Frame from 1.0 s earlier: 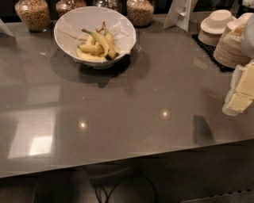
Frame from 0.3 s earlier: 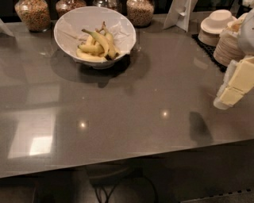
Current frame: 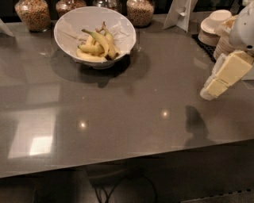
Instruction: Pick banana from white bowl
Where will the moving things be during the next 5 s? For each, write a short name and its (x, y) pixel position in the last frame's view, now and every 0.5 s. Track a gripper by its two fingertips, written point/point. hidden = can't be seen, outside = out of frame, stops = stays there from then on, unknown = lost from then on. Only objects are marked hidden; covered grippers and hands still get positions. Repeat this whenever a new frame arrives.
robot gripper: (206, 98)/(205, 94) (182, 82)/(181, 78) (160, 70)/(159, 67) (136, 59)/(135, 56) (114, 50)/(114, 47) (103, 47)/(103, 44) (98, 47)/(99, 44) (96, 48)/(98, 46) (94, 49)/(97, 47) (92, 55)/(101, 50) (92, 57)/(103, 50)

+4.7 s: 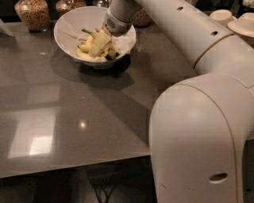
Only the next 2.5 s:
yellow banana with green stem: (100, 41) (100, 41) (101, 41) (101, 40) (106, 38) (115, 38)
robot gripper: (92, 56)/(102, 50) (92, 57)/(104, 51) (93, 54)/(103, 48) (95, 49)/(102, 43) (98, 44)/(103, 39) (104, 42)/(110, 37)

